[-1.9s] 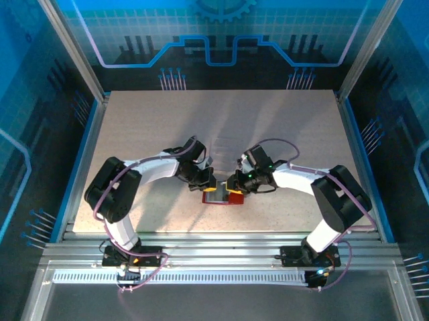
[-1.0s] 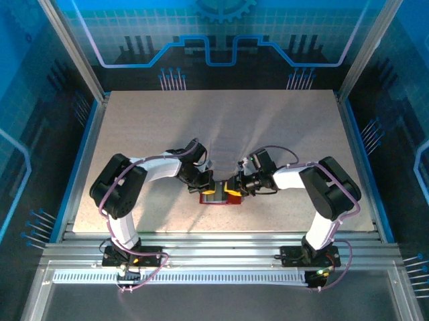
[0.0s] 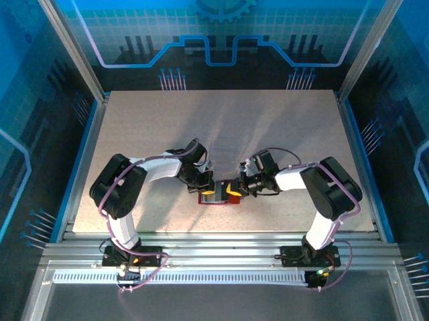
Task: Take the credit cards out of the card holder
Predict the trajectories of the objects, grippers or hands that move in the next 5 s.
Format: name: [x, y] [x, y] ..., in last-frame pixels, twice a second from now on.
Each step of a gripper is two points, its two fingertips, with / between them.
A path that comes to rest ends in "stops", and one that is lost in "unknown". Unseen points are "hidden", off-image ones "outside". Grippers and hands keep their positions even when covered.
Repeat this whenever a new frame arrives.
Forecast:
dark credit card: [221, 191] [226, 189] [230, 185] [232, 170] [226, 157] [220, 154] [222, 159] [219, 156] [220, 152] [224, 154] [225, 159]
robot's left gripper: [213, 192]/[213, 192] [212, 193]/[212, 193] [213, 187]/[213, 187] [200, 173]/[202, 172] [191, 173]/[193, 171] [190, 176]/[191, 174] stops
robot's right gripper: [228, 191]/[228, 191] [232, 190]/[232, 190] [235, 183]/[235, 183] [239, 166]/[239, 166] [228, 154]/[228, 154] [222, 152]/[222, 152] [224, 156]/[224, 156] [221, 154]/[221, 154] [222, 149]/[222, 149] [226, 152]/[226, 152] [227, 157]/[227, 157]

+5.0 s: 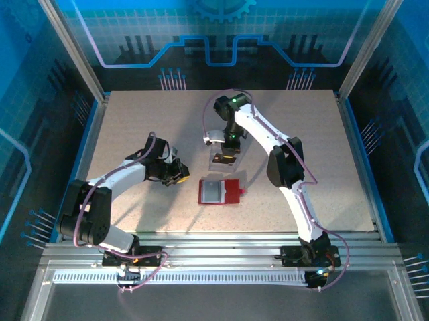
robot's left gripper: [187, 177]/[189, 176] [188, 177]/[189, 176] [188, 177]/[190, 176] [188, 178]/[190, 176] [191, 176]/[192, 175] [201, 182]/[201, 182] [201, 189]/[201, 189] stops
robot's right gripper: [227, 157]/[227, 157] [226, 157]/[226, 157] [228, 158]/[228, 158] [228, 158]/[229, 155] [226, 151]/[227, 147] [221, 176]/[222, 176] [208, 190]/[209, 190] [206, 195]/[208, 195] [206, 195]/[212, 195] [214, 195]/[224, 195] [222, 194]/[233, 192]

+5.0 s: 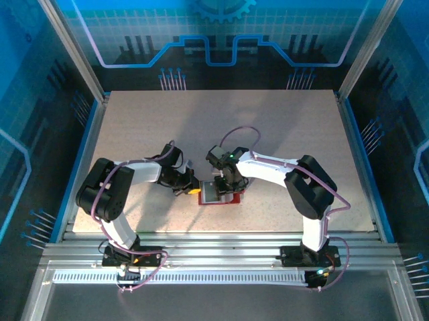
robot's left gripper: [200, 190]/[200, 190] [202, 182]/[202, 182] [210, 183]/[210, 183] [210, 190]/[210, 190] [209, 193]/[209, 193] stops
robot's right gripper: [222, 194]/[233, 192] [226, 189]/[236, 187] [228, 188]/[235, 187] [216, 188]/[216, 188] [216, 190]/[217, 190] [215, 190]/[218, 191] [215, 191]/[219, 192] [215, 191]/[218, 193] [215, 191]/[219, 193] [217, 192]/[221, 193] [218, 190]/[223, 191]

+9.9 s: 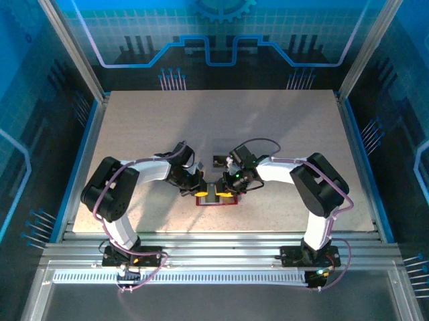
dark credit card: [212, 193] [212, 193] [212, 193] [213, 192] [219, 191] [224, 192] [225, 191] [225, 191] [226, 183] [229, 176] [232, 169]
robot's left gripper: [207, 194]/[207, 194] [207, 194]/[207, 194] [207, 194]/[207, 194] [207, 194]/[207, 194] [206, 194]/[206, 194] [206, 194]/[206, 194] [206, 194]/[206, 194] [206, 194]/[206, 194] [205, 188]/[206, 188] [201, 179]/[204, 178] [193, 171]/[196, 170]
robot's right gripper: [217, 193]/[221, 195] [216, 194]/[219, 195] [218, 194]/[219, 195] [220, 193]/[220, 193] [226, 192]/[226, 192] [230, 193]/[230, 193] [228, 192]/[228, 192] [226, 192]/[226, 193] [226, 186]/[226, 186] [236, 178]/[236, 178] [238, 169]/[238, 169]

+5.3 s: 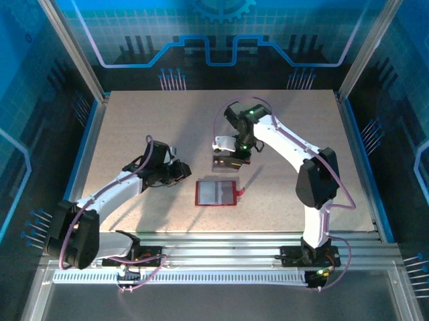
dark credit card: [230, 162] [223, 158] [223, 159] [224, 159] [225, 160] [225, 160] hidden hidden hidden hidden hidden
robot's left gripper: [188, 175]/[190, 173] [189, 170]/[191, 168] [189, 169]/[191, 167] [190, 166]/[193, 164] [190, 166]/[193, 164] [191, 168]/[194, 166] [196, 176]/[196, 176] [198, 190]/[198, 190] [197, 193]/[197, 193] stops
robot's right gripper: [235, 163]/[235, 163] [227, 156]/[227, 156] [227, 156]/[227, 156] [230, 156]/[230, 156] [229, 157]/[229, 154] [228, 153]/[230, 149] [217, 176]/[219, 176] [205, 191]/[205, 191] [204, 194]/[204, 194] [203, 196]/[204, 196] [205, 195]/[210, 196]

